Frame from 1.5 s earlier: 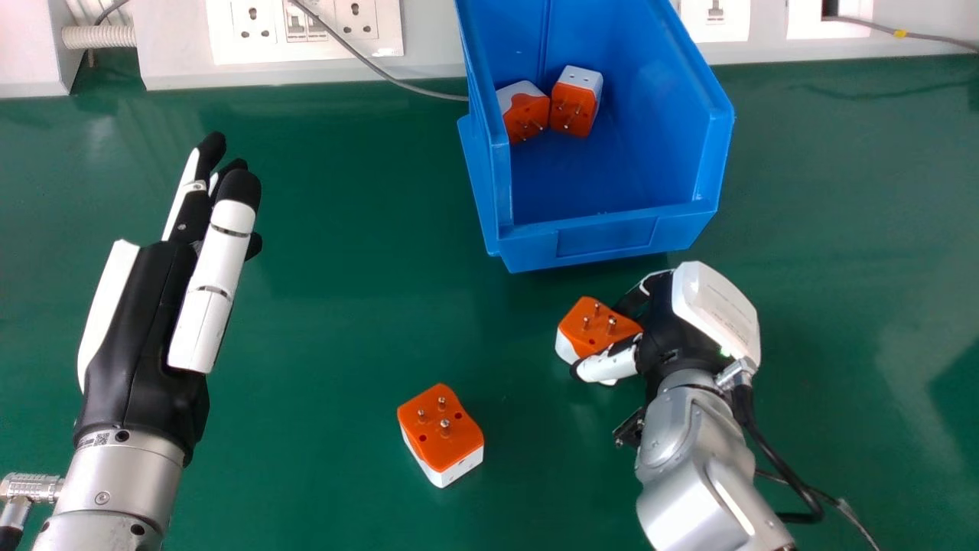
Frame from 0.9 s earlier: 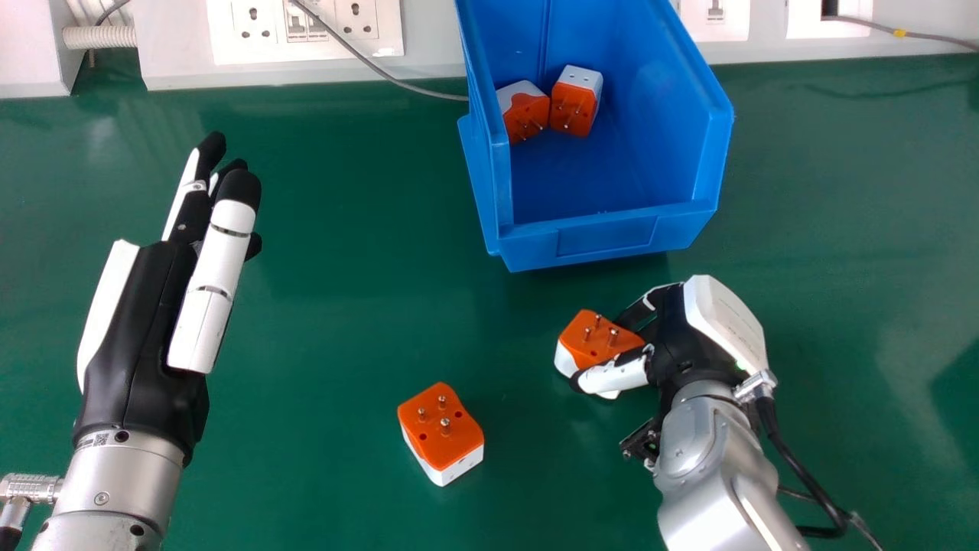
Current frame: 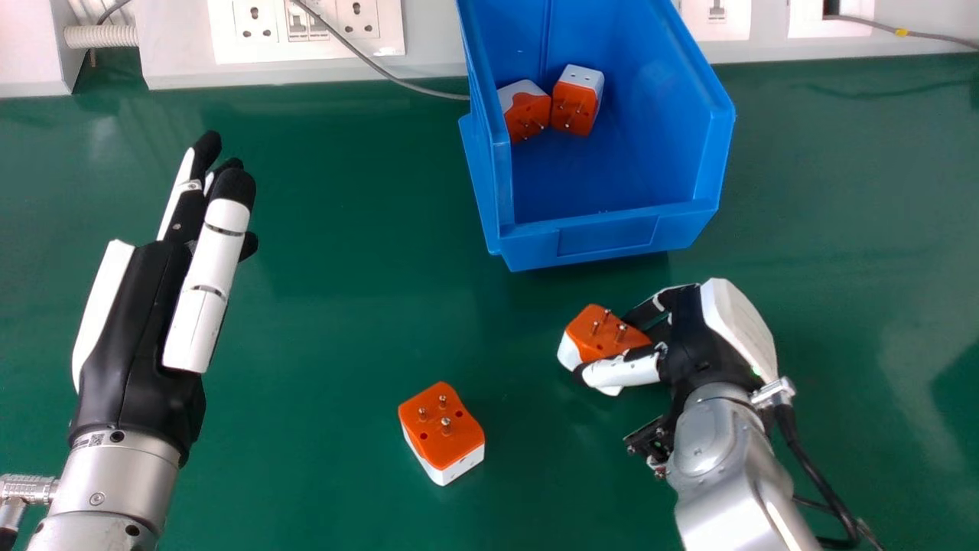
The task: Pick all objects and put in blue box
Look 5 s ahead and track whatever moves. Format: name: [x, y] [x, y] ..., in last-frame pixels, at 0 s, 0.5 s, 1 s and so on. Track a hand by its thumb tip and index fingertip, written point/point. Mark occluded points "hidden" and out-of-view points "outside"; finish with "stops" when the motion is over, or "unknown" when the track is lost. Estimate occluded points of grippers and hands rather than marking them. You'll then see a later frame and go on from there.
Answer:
orange and white plug adapter: [603, 347] [607, 327] [611, 307] [601, 286] [597, 259] [598, 246] [608, 207] [613, 175] [612, 155] [611, 134] [595, 124]
left robot hand: [237, 175]/[211, 136] [235, 176]/[208, 138] [233, 177]/[206, 139] [231, 181]/[205, 142] [231, 179]/[203, 139] [229, 181]/[203, 141] [229, 183]/[203, 143] [229, 186]/[203, 145] [229, 193]/[203, 148] [229, 199]/[203, 152] [232, 206]/[208, 157]
right robot hand: [581, 372]/[624, 320] [583, 353]/[630, 300] [584, 334]/[635, 280] [580, 308]/[627, 254] [575, 279]/[624, 223] [577, 263]/[627, 210] [581, 222]/[635, 170] [582, 187]/[638, 136] [579, 161]/[633, 112] [576, 134]/[629, 89] [571, 116]/[622, 71]

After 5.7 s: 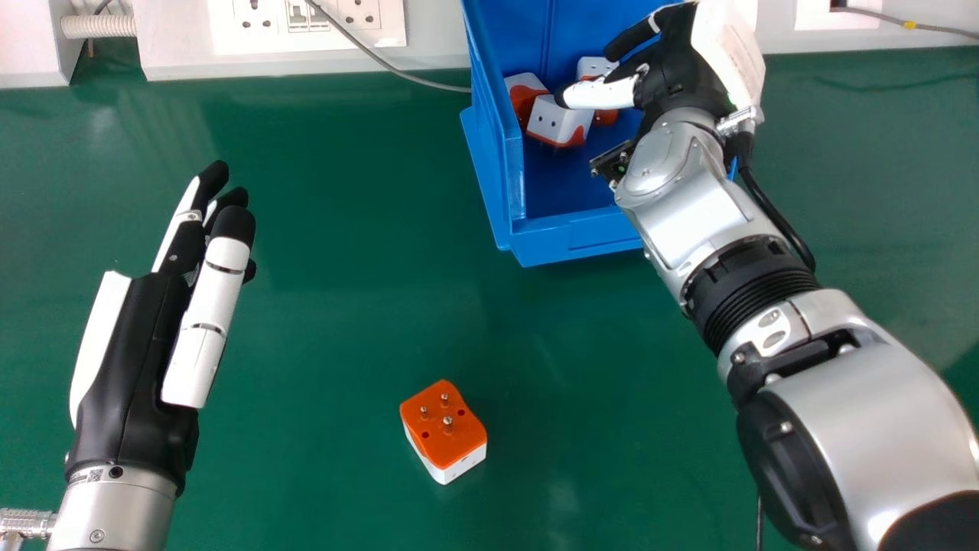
right robot hand: [560, 96]/[609, 52] [552, 94]/[600, 48] [547, 76]/[597, 28] [565, 76]/[633, 7] [596, 151]/[671, 35] [602, 300]/[647, 121] [589, 461]/[589, 258] [553, 542]/[519, 352] [512, 549]/[453, 373] [488, 533]/[411, 364] [476, 507]/[387, 343]

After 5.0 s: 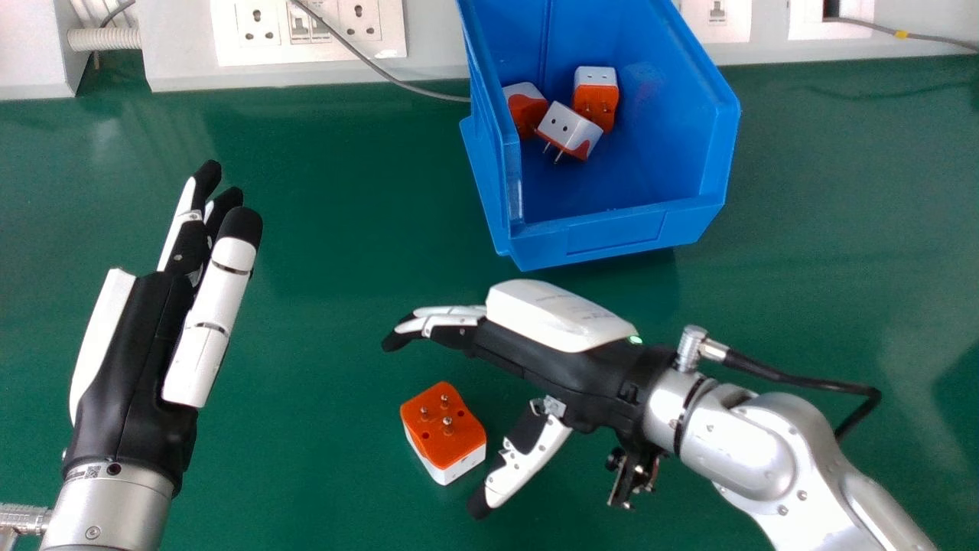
left robot hand: [245, 214]/[213, 165] [245, 211]/[214, 163] [246, 211]/[216, 162] [250, 209]/[220, 161] [252, 204]/[222, 157] [251, 202]/[222, 154] [251, 199]/[222, 151] [251, 195]/[223, 148] [251, 191]/[223, 145] stops
right robot hand: [476, 507]/[387, 343] [480, 500]/[385, 329] [485, 499]/[385, 318] [490, 510]/[388, 329] [481, 531]/[381, 356] [476, 526]/[376, 360] [478, 518]/[377, 365] [481, 511]/[380, 372] [483, 504]/[382, 380] [480, 498]/[384, 382] [474, 488]/[386, 380]

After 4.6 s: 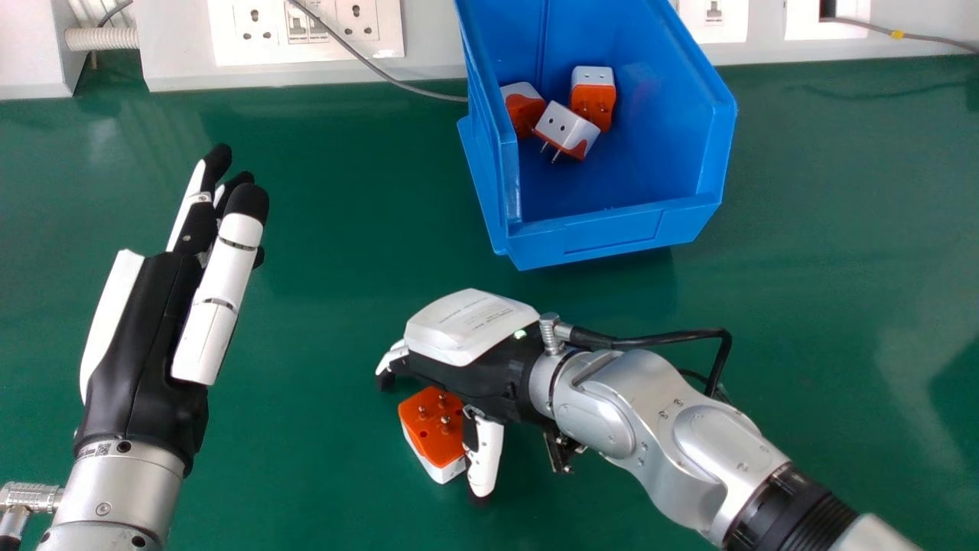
orange and white plug adapter: [442, 433] [442, 433] [431, 424] [441, 424] [438, 419] [460, 418] [470, 399] [458, 377] [479, 362] [523, 337] [628, 269]
left robot hand: [251, 191]/[223, 148] [252, 184]/[222, 145] [252, 176]/[220, 138] [252, 175]/[219, 133] [252, 175]/[219, 133] [254, 171]/[220, 130] [256, 171]/[223, 132] [255, 174]/[223, 136] [250, 176]/[218, 137] stops
right robot hand: [479, 497]/[384, 383] [473, 485]/[387, 380] [456, 473]/[401, 384] [465, 476]/[411, 384] [462, 470]/[408, 381] [485, 470]/[431, 380] [496, 454]/[442, 361] [486, 438]/[431, 335] [504, 429]/[450, 317] [543, 406]/[493, 289] [634, 335]/[605, 213]

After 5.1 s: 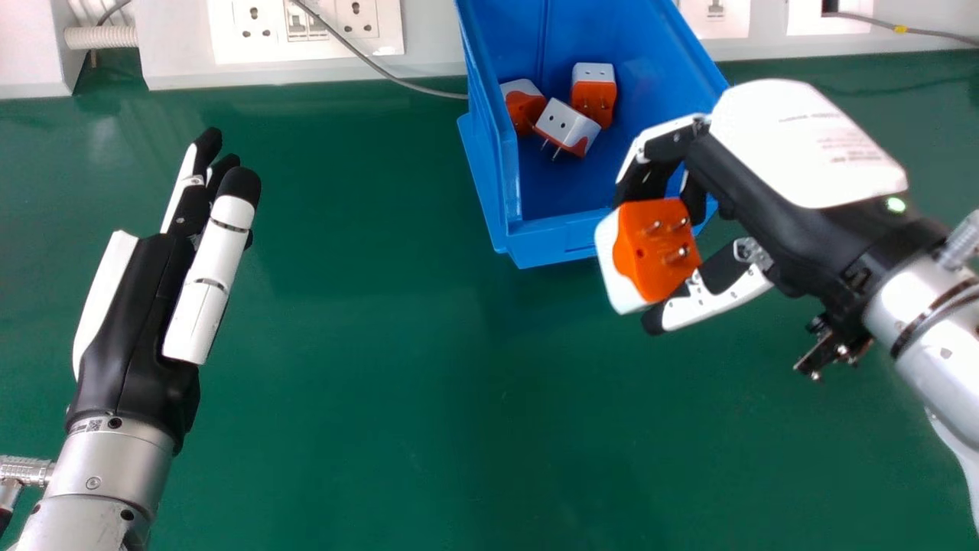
orange and white plug adapter: [649, 256] [665, 165] [637, 139] [619, 113] [607, 87] [592, 86] [576, 116] [556, 143] [538, 164] stops
left robot hand: [243, 175]/[213, 133] [245, 176]/[216, 135] [244, 179]/[214, 137] [243, 190]/[213, 145] [243, 205]/[213, 156] [246, 211]/[226, 165] [250, 210]/[231, 163] [253, 212]/[231, 164] [255, 213]/[231, 166] stops
right robot hand: [652, 321]/[627, 197] [659, 228]/[653, 110] [631, 195]/[628, 87] [614, 167]/[612, 63] [606, 142]/[603, 38] [589, 144]/[586, 38] [583, 165]/[577, 51] [583, 174]/[573, 38] [584, 183]/[574, 23] [587, 183]/[579, 13] [587, 174]/[589, 5]

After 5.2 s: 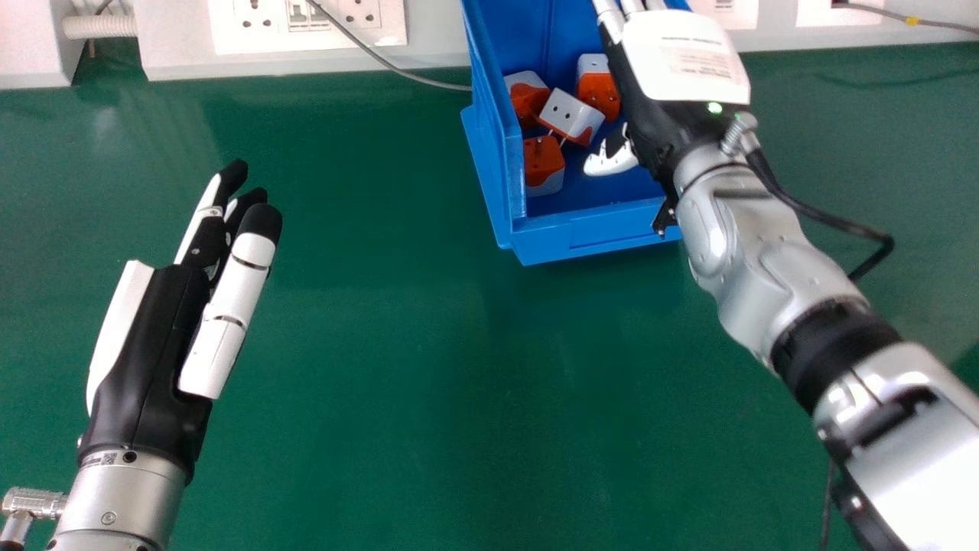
left robot hand: [265, 211]/[239, 165] [264, 208]/[238, 161] [266, 210]/[240, 164] [257, 219]/[231, 173] [226, 263]/[205, 210] [205, 286]/[187, 234] [210, 288]/[195, 234] [209, 280]/[198, 228] [202, 265]/[197, 219] [195, 249]/[196, 209] [204, 238]/[207, 200]
right robot hand: [587, 168]/[597, 0] [598, 228]/[649, 28] [672, 310]/[769, 123] [805, 256]/[826, 201] [823, 285]/[815, 236] [851, 283]/[838, 230] [863, 271]/[848, 219] [861, 257]/[847, 206] [850, 241]/[837, 193] [839, 225]/[828, 180] [843, 236]/[834, 195]

